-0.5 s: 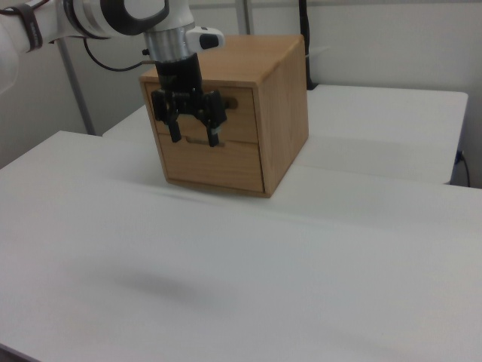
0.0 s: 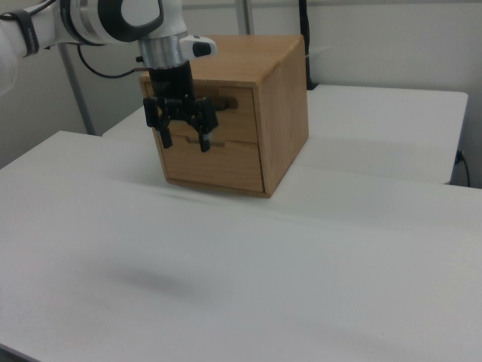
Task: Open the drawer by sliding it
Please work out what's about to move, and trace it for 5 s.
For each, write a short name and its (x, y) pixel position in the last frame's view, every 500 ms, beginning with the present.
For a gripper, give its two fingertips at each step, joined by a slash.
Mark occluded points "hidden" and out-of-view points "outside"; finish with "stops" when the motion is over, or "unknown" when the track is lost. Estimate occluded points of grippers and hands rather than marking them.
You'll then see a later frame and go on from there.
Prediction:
wooden drawer with black handle: (205, 112) (205, 112) (205, 112) (205, 112) (205, 112) (205, 112) (205, 112) (204, 112) (203, 113) (192, 122) (177, 133)
black robot gripper: (167, 147)/(205, 151) (163, 136)/(200, 141) (160, 124)/(194, 132) (156, 113)/(189, 122) (171, 117)/(203, 104) (184, 119)/(206, 99) (191, 116)/(200, 103) (194, 111)/(198, 105) (198, 114)/(201, 107) (174, 128)/(182, 119) (141, 145)/(154, 135)

